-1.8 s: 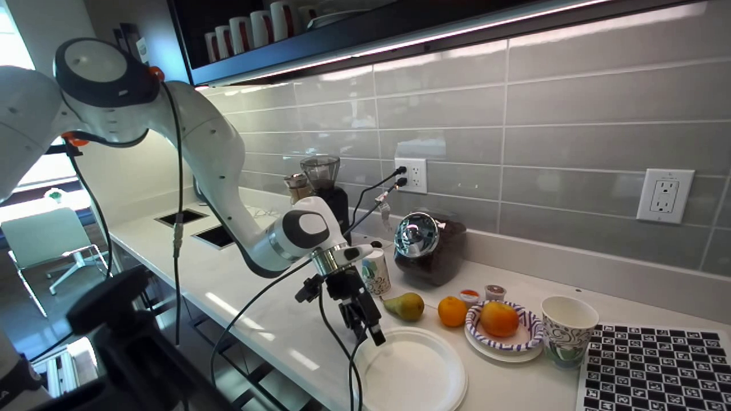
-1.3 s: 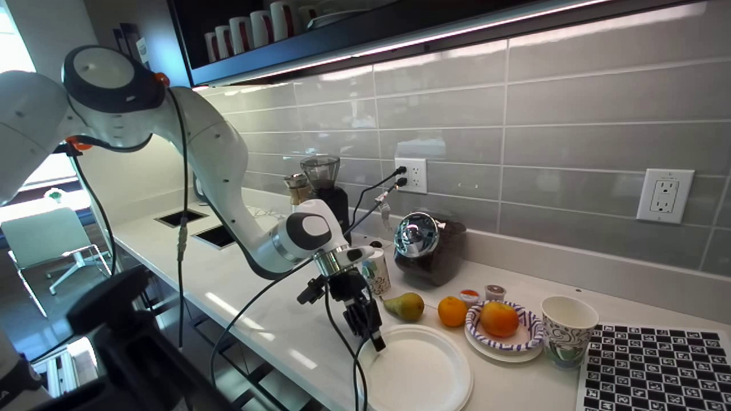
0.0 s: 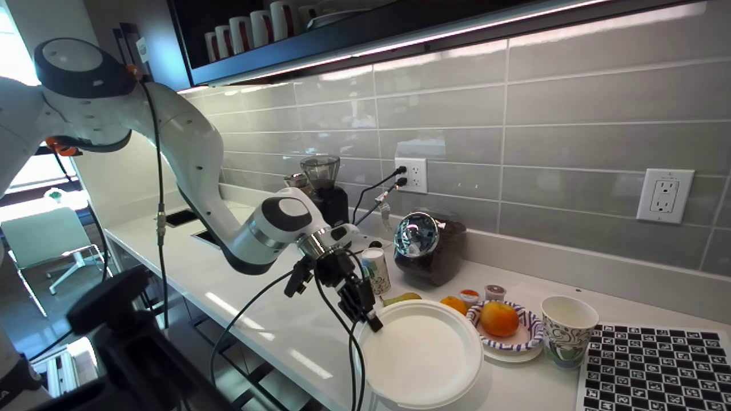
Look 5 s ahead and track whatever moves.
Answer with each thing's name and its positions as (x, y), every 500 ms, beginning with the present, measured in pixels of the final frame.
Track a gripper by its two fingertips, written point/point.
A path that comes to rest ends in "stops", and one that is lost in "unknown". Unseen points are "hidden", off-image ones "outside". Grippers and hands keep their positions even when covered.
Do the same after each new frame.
white paper plate: (420, 354) (410, 306) (411, 287) (390, 206) (379, 166) (371, 137) (362, 107) (341, 75) (319, 43) (298, 13) (284, 7)
gripper: (378, 327)/(377, 328) (366, 295)/(365, 296) (367, 281)/(366, 282) (353, 216)/(353, 218) (337, 192)/(337, 194) (335, 168)/(335, 170) (329, 143)/(330, 146) (315, 110)/(316, 113) (314, 108)/(315, 110) (282, 50)/(283, 53) (262, 20)/(263, 23)

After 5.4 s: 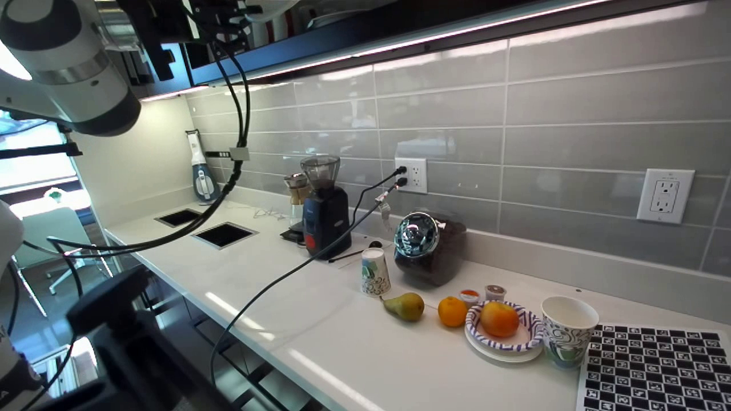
gripper: (261, 12)/(262, 16) (259, 1)/(259, 4) (266, 18)/(266, 21) (266, 19)/(266, 22) outside outside outside outside outside outside outside

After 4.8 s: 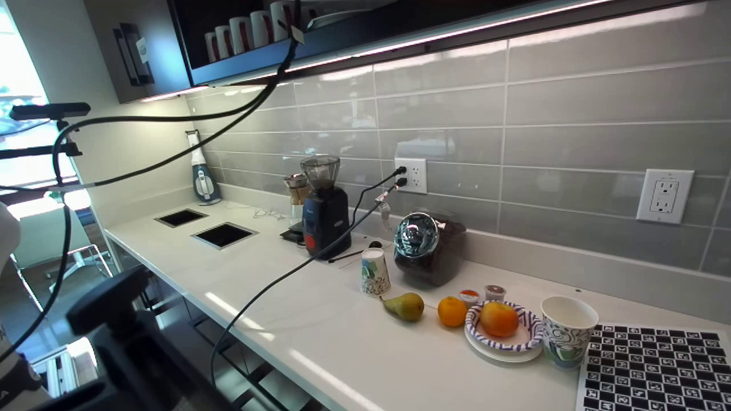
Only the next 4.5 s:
white paper plate: hidden (340, 0) (344, 0) (350, 0) (355, 0) (358, 0) (354, 3) stops
gripper: outside outside outside outside (323, 10)/(322, 12) outside/(319, 13) outside/(311, 6) outside outside outside

